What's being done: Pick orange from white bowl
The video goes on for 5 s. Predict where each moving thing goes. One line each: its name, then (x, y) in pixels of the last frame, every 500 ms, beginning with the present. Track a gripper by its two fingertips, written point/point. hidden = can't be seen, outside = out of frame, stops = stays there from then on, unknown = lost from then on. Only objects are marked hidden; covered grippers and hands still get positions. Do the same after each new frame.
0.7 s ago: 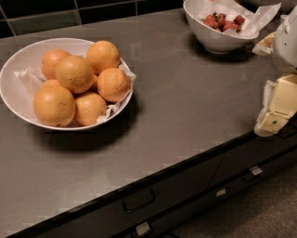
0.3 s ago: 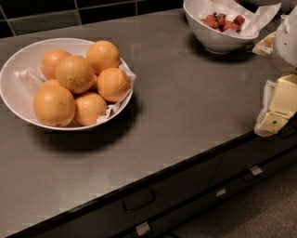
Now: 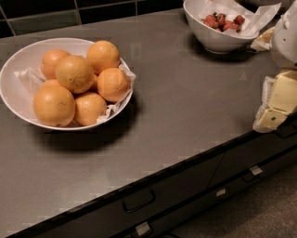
robot gripper: (259, 129)/(253, 47) (226, 106)/(213, 25) (202, 94)/(181, 14) (179, 90)/(153, 10) (153, 88)/(119, 9) (134, 92)/(97, 23) (125, 95)/(86, 32) (116, 92)/(74, 30) (105, 91)/(63, 35) (96, 93)/(57, 43) (95, 97)/(55, 50)

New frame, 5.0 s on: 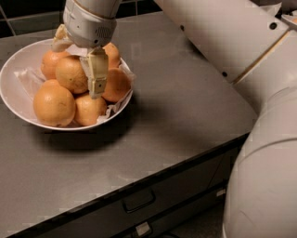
robot gripper: (95, 97)/(55, 50) (92, 98)/(54, 53) (90, 98)/(53, 56) (89, 97)/(54, 59) (83, 94)/(56, 63) (86, 91)/(60, 61) stops

